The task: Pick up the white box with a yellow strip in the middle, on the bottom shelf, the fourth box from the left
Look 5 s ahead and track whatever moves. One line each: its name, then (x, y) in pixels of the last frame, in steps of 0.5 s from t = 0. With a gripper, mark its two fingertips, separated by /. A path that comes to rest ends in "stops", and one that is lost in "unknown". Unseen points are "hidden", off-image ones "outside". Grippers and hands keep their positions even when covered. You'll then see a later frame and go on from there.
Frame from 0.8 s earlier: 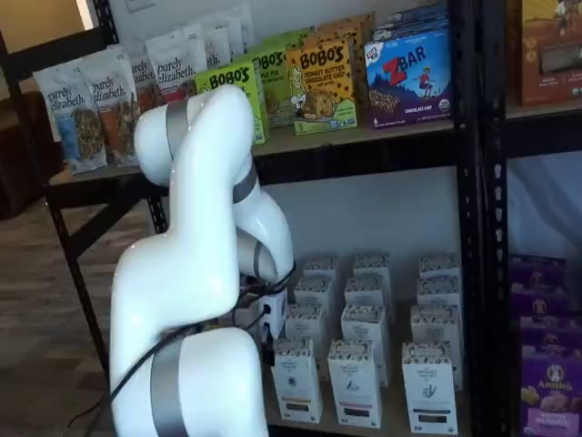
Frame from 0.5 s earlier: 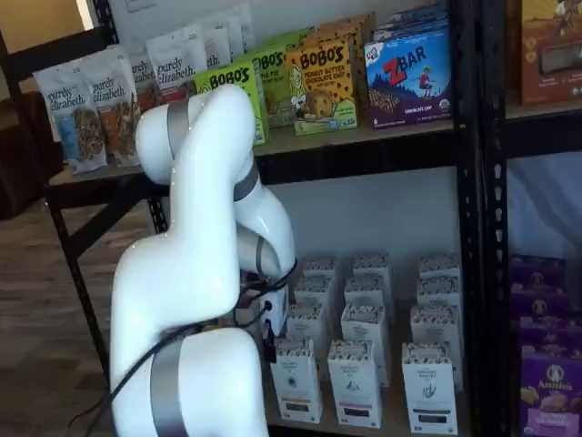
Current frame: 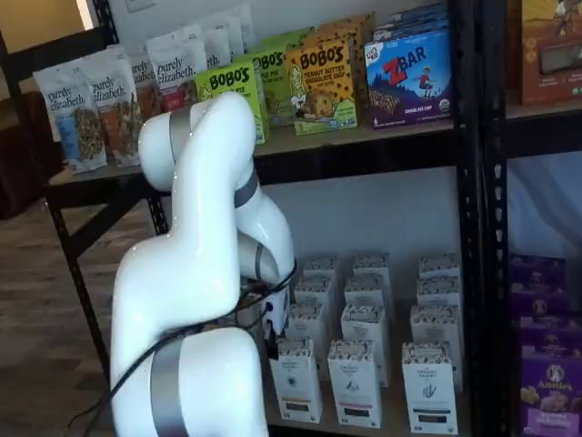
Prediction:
gripper: (274, 349)/(282, 321) (280, 350)/(289, 323) (285, 352)/(293, 326) (289, 356)/(297, 330) (291, 360)/(299, 335) (291, 365)/(299, 339) (292, 365)/(299, 340) (293, 364)/(299, 343) (293, 364)/(299, 344) (294, 362)/(298, 348) (294, 363)/(298, 349)

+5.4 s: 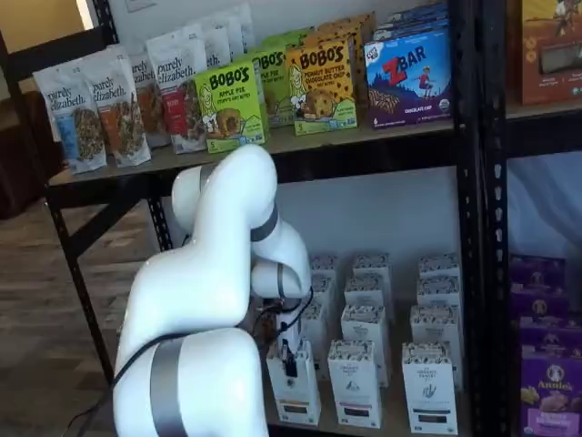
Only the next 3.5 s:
white box with yellow strip: (294, 382) (288, 387) (283, 393) (277, 397) (273, 392) (270, 381) (266, 367) (262, 355)
gripper: (292, 364)/(296, 350) (286, 370)/(291, 355) (281, 375)/(286, 360) (273, 377)/(278, 361) (268, 372)/(273, 355) (263, 357)/(269, 341) (260, 343)/(266, 326) (256, 331)/(262, 315)

